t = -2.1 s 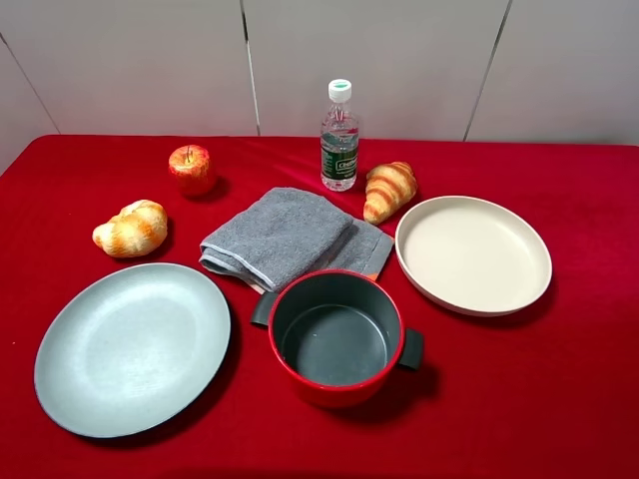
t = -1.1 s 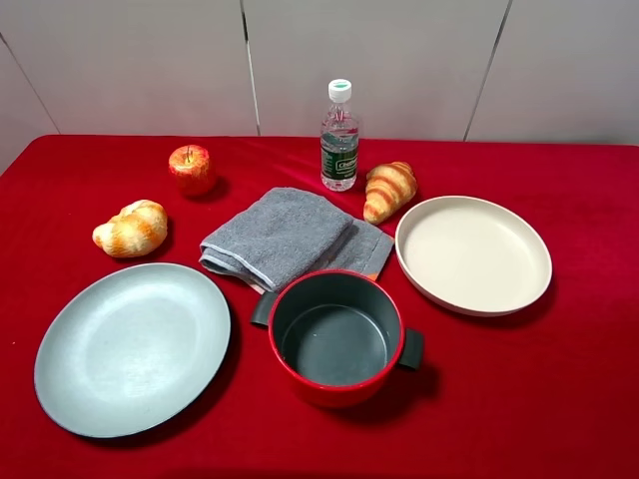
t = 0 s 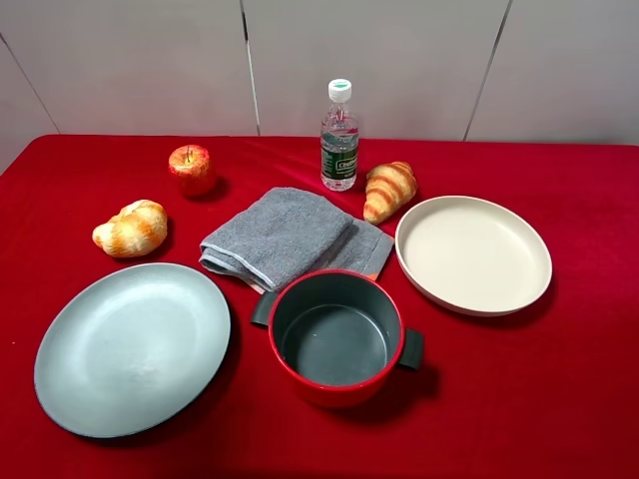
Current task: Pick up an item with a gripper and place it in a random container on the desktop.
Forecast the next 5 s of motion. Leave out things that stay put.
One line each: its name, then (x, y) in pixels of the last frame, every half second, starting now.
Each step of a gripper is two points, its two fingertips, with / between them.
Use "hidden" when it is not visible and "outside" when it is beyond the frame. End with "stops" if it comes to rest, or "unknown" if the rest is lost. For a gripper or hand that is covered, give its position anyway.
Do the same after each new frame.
red apple: (192, 170) (192, 170) (192, 170) (192, 170) (192, 170) (192, 170) (192, 170) (191, 170) (190, 165) (184, 149) (172, 130)
black robot gripper: outside outside (92, 114)/(5, 93) (130, 126)/(58, 106) (169, 136)/(107, 118) (201, 163)/(148, 142) (214, 184)/(164, 164) (214, 191)/(171, 174) (210, 185)/(174, 170) (205, 169)/(167, 153) (197, 150)/(155, 133)

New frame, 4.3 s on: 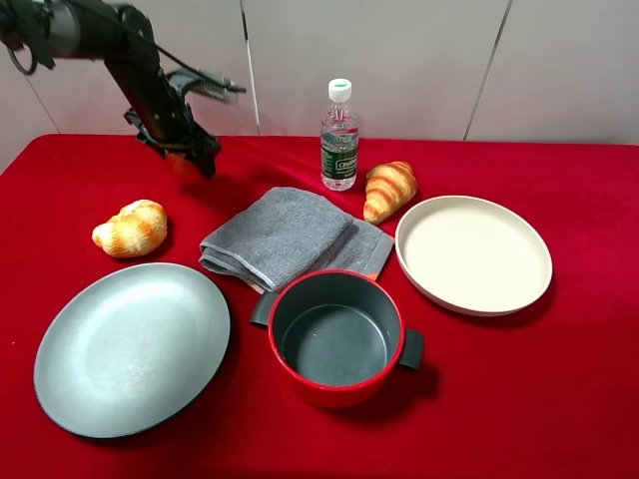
red apple: (189, 158) (177, 139) (166, 120) (168, 106) (211, 110) (260, 121) (316, 150) (347, 203) (344, 272) (323, 316) (336, 318)
black robot gripper: (209, 178)/(173, 162) (200, 159)/(160, 142) (192, 140)/(148, 122) (197, 127)/(148, 108) (240, 132)/(190, 112) (289, 147)/(238, 122) (346, 180)/(293, 147) (375, 238)/(323, 197) (369, 311)/(322, 264) (344, 353)/(305, 304) (358, 350)/(318, 304)

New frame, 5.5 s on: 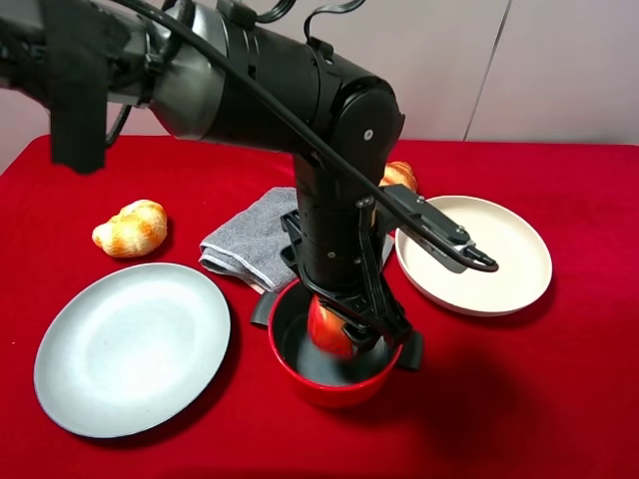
red apple: (336, 326) (328, 340) (321, 352) stops
black robot gripper: (361, 350)/(313, 301) (364, 352)/(306, 289) (366, 350)/(301, 273) (366, 294)/(293, 211) (346, 238)/(266, 157) (228, 244)/(148, 179) (62, 313)/(29, 248) outside outside outside outside

